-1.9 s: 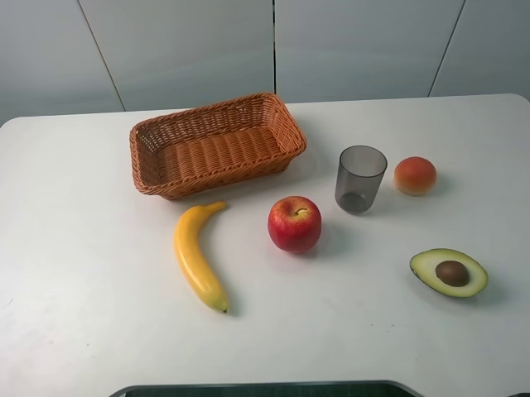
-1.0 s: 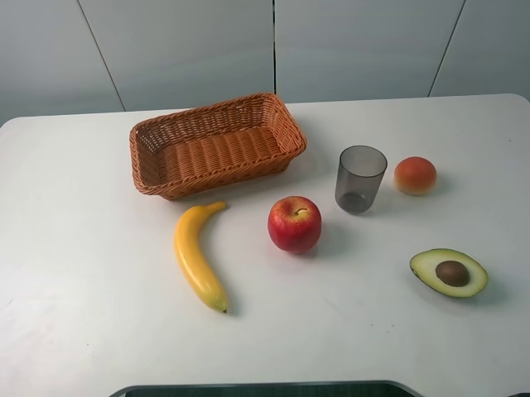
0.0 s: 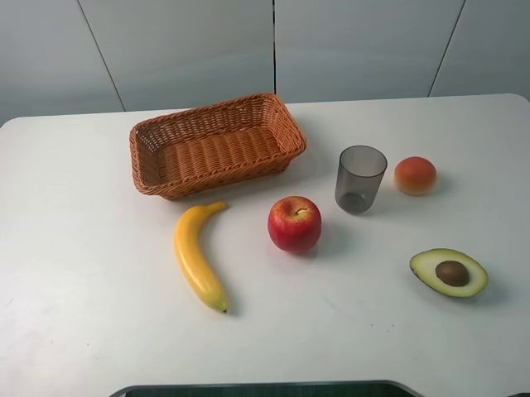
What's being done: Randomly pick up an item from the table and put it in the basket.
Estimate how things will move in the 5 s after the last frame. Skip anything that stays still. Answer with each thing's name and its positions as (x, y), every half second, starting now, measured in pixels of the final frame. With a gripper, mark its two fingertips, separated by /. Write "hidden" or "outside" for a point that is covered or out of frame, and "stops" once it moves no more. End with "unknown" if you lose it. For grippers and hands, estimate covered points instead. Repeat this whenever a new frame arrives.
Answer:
black robot gripper: outside outside (365, 167)/(399, 159) (329, 186)/(356, 171) (296, 210)/(309, 186) (298, 218)/(305, 192) (296, 225)/(303, 198) (293, 232)/(301, 204) (292, 237)/(300, 207) (292, 240)/(299, 210) (291, 247)/(299, 216)

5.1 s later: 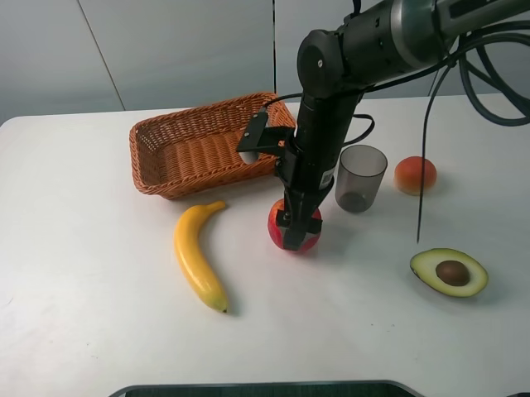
red apple: (295, 224) (294, 226) (294, 226) (294, 226) (294, 220) (291, 191) (262, 139) (236, 108) (231, 118) (230, 129) (236, 126)
black robot gripper: (291, 249)/(299, 218) (291, 245)/(297, 221) (291, 244)/(297, 221) (291, 244)/(297, 221) (291, 240)/(297, 216) (291, 211)/(298, 188) (260, 160)/(272, 141) (228, 128)/(244, 111) (220, 136)/(238, 121) (217, 146)/(236, 131) (214, 145)/(239, 128)

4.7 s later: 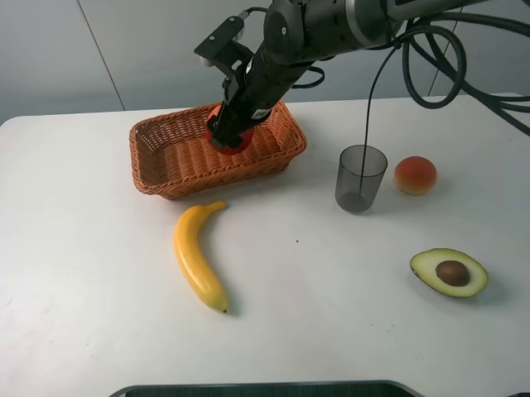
red apple: (230, 130) (240, 123) (232, 124) (226, 124) stops
black robot gripper: (217, 146)/(237, 131) (213, 143)/(242, 125) (246, 123)/(290, 104) (299, 105)/(359, 89) (401, 106)/(452, 100) (498, 122)/(513, 125) outside outside outside outside outside

